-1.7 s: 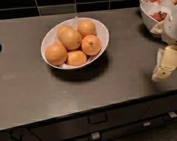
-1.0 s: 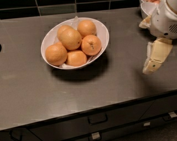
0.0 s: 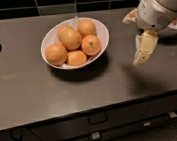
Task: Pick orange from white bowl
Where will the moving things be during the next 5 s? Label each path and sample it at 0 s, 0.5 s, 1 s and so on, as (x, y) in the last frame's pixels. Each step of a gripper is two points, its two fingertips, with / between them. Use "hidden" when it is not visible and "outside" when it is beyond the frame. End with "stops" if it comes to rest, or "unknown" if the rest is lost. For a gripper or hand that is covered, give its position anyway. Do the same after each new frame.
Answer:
robot gripper: (136, 64)/(124, 21) (123, 58)/(106, 13) (109, 51)/(89, 5) (97, 47)/(74, 0) (91, 48)/(66, 0) (82, 50)/(56, 7) (78, 53)/(51, 14) (77, 54)/(51, 16) (77, 58)/(53, 23) (76, 60)/(52, 27) (73, 59)/(50, 28)

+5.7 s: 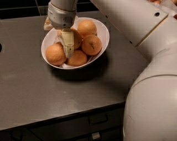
robot gripper: (69, 57)/(46, 29) (66, 58)/(45, 31) (65, 62)/(44, 34) (65, 66)/(44, 37) (66, 68)/(46, 38) (66, 67)/(47, 38) (64, 66)/(48, 41) (65, 67)/(49, 42) (65, 67)/(50, 42) (65, 66)/(51, 42) (64, 66)/(52, 44)

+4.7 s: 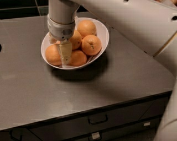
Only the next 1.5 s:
robot gripper: (65, 66)/(51, 42) (64, 66)/(52, 45) (62, 66)/(52, 47) (62, 66)/(52, 47)

